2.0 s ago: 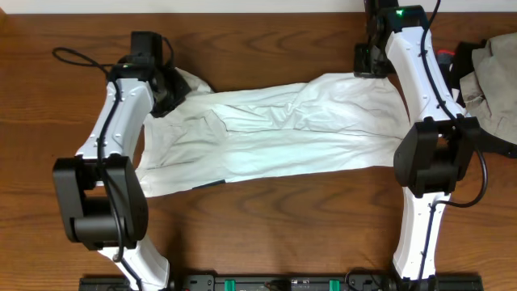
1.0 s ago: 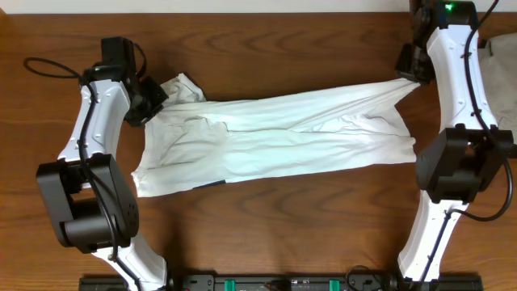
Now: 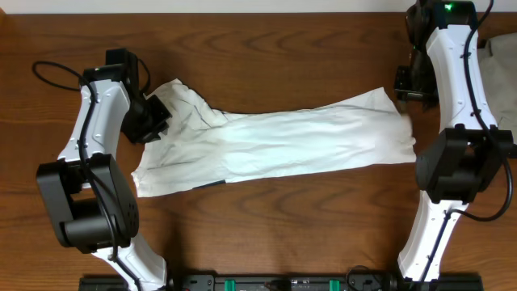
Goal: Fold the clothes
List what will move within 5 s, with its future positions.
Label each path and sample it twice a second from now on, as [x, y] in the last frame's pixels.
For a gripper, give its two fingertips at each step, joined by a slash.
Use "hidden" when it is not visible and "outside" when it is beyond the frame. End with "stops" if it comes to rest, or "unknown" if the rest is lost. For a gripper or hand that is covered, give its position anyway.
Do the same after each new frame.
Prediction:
robot's left gripper: [161, 137]/[165, 134] [153, 141]/[160, 136] [173, 119]/[192, 112] [205, 120]/[206, 120] [199, 131]/[200, 130] [184, 137]/[185, 137] [179, 137]/[179, 137] [166, 128]/[167, 128] [222, 125]/[223, 125] [269, 139]/[270, 139] [265, 148]/[265, 148]
robot's right gripper: [406, 107]/[421, 109] [388, 96]/[419, 102] [360, 82]/[395, 89] [334, 81]/[367, 84] [325, 100]/[339, 101] [336, 129]/[347, 130] [352, 127]/[361, 130] [381, 120]/[393, 123] [333, 108]/[337, 108] [300, 134]/[300, 134] [307, 142]/[307, 142]

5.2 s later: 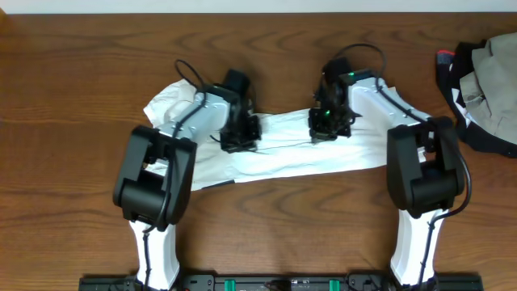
white T-shirt: [275, 143] [275, 143] [275, 144] [275, 144] [273, 144] [270, 144] [267, 144] [261, 144] [256, 145] [246, 146] [246, 146]
robot's left gripper: [253, 149]/[253, 149] [226, 145]/[226, 145] [212, 137]/[213, 137] [222, 118]/[228, 116] [226, 134]/[231, 133] [206, 139]/[209, 138] [200, 140]/[203, 139] [191, 141]/[194, 140] [183, 142]/[186, 141] [172, 144]/[176, 142] [152, 129]/[188, 113]
robot's right gripper: [316, 140]/[316, 140] [345, 135]/[345, 135] [350, 133]/[351, 133] [332, 118]/[359, 124] [353, 123]/[369, 125] [359, 124]/[371, 126] [361, 127]/[374, 128] [380, 129]/[380, 129] [387, 127]/[387, 127] [401, 131]/[402, 131] [397, 111]/[436, 123]

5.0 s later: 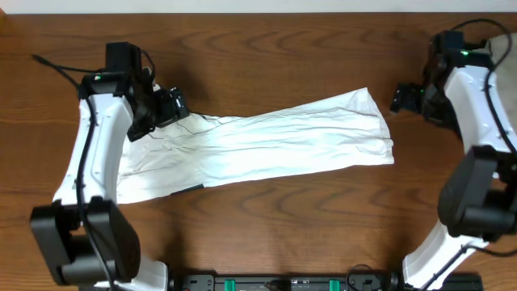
white T-shirt: [246, 146] [246, 146] [246, 146] [246, 146] [246, 146] [246, 146] [246, 146] [246, 147] [250, 146] [268, 146] [293, 148]
robot's left gripper: [152, 129]/[188, 113] [180, 126]/[214, 114] [178, 132]/[213, 119] [178, 137]/[213, 124] [178, 141]/[213, 128] [178, 142]/[213, 128] stops
robot's right gripper: [397, 111]/[436, 123] [388, 113]/[416, 122] [389, 120]/[419, 130] [385, 136]/[414, 146] [379, 138]/[407, 149] [376, 133]/[403, 143] [351, 137]/[377, 142] [351, 140]/[373, 144] [365, 148]/[365, 148] [404, 148]/[404, 148] [430, 145]/[430, 145]

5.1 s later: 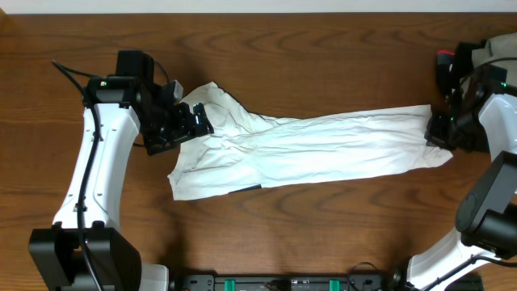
white T-shirt: [298, 148] [286, 149] [276, 149] [270, 148] stops
robot's right gripper: [431, 142]/[431, 142] [400, 137]/[400, 137] [370, 136]/[370, 136] [322, 142]/[347, 138] [330, 138]/[365, 136] [377, 106]/[410, 117] [364, 114]/[392, 125] [362, 117]/[381, 125] [367, 118]/[373, 121] [354, 111]/[354, 111] [312, 111]/[325, 115]

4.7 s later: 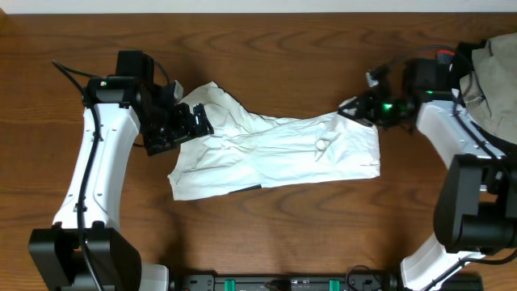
robot's right gripper: [337, 110]/[337, 110] [319, 112]/[331, 117] [339, 122]/[355, 127] [315, 162]/[337, 156] [321, 159]/[343, 148] [319, 166]/[340, 155] [322, 166]/[335, 158] [328, 163]/[329, 162] [333, 171]/[333, 171] [332, 179]/[332, 179] [330, 182]/[342, 177]

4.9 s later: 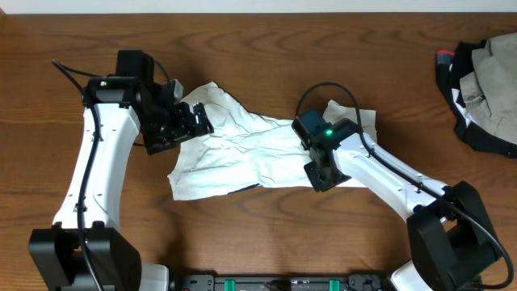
white T-shirt: [271, 149] [271, 149] [271, 149] [271, 149] [279, 149] [290, 150] [301, 152] [305, 152] stops
robot's right gripper: [325, 182]/[335, 178] [344, 140]/[348, 139] [361, 147]/[361, 147] [358, 154]/[358, 154] [368, 152]/[368, 152] [385, 151]/[387, 151] [387, 149]/[402, 148] [356, 131]/[381, 134] [324, 132]/[350, 133] [295, 134]/[329, 129] [309, 134]/[345, 133]

